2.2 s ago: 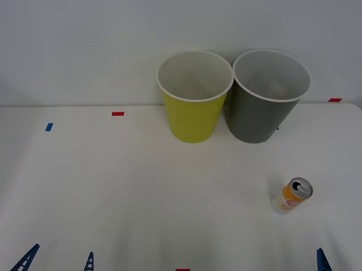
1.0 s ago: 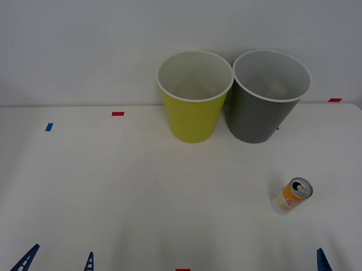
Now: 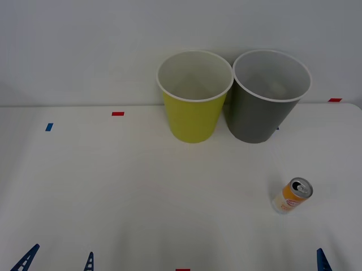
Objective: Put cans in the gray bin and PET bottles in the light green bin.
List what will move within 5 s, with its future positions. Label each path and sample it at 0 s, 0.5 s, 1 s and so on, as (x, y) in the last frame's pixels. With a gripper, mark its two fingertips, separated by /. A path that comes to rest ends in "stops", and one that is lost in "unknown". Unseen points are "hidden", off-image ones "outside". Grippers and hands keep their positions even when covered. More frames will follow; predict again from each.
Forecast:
robot's right gripper: (322, 251)/outside (320, 254)/outside (313, 255)/outside (290, 244)/(337, 239) (275, 225)/(317, 218) (268, 209)/(308, 204) (270, 197)/(310, 194) (274, 188)/(313, 186) (273, 184)/(313, 183) (274, 181)/(313, 179) (288, 179)/(297, 179)

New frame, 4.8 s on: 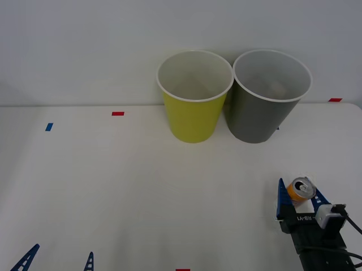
orange and white drink can: (295, 195) (295, 195) (293, 176) (291, 156) (289, 130) (291, 104) (296, 70) (297, 43) (290, 30) (287, 25) (289, 27)
robot's right gripper: (282, 179)/(303, 178) (292, 181)/(293, 181) (292, 171)/(293, 171) (289, 144)/(291, 144) (287, 110)/(288, 110) (287, 85)/(289, 85) (294, 50)/(295, 51) (290, 22)/(292, 22) (283, 10)/(284, 10) (284, 8)/(285, 8) (286, 8)/(288, 8)

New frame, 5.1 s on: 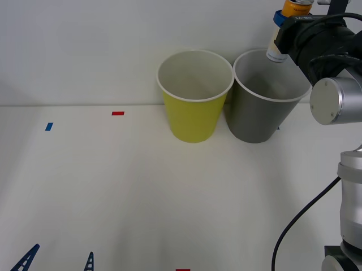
orange and white drink can: (290, 27) (281, 43) hidden hidden hidden hidden hidden hidden hidden hidden hidden
robot's right gripper: (287, 9)/(288, 9) (274, 7)/(300, 5) (273, 1)/outside (288, 24)/(331, 18) (303, 50)/(347, 45) (308, 86)/(352, 83) (310, 117)/(351, 116) (315, 152)/(357, 150) (323, 188)/outside (332, 221)/outside (332, 241)/outside

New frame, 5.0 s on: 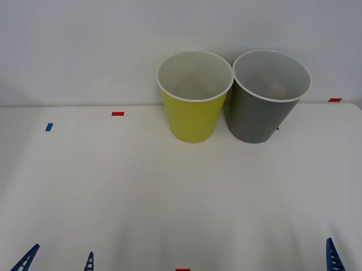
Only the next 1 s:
robot's right gripper: (332, 241)/outside (327, 249)/outside (326, 250)/outside

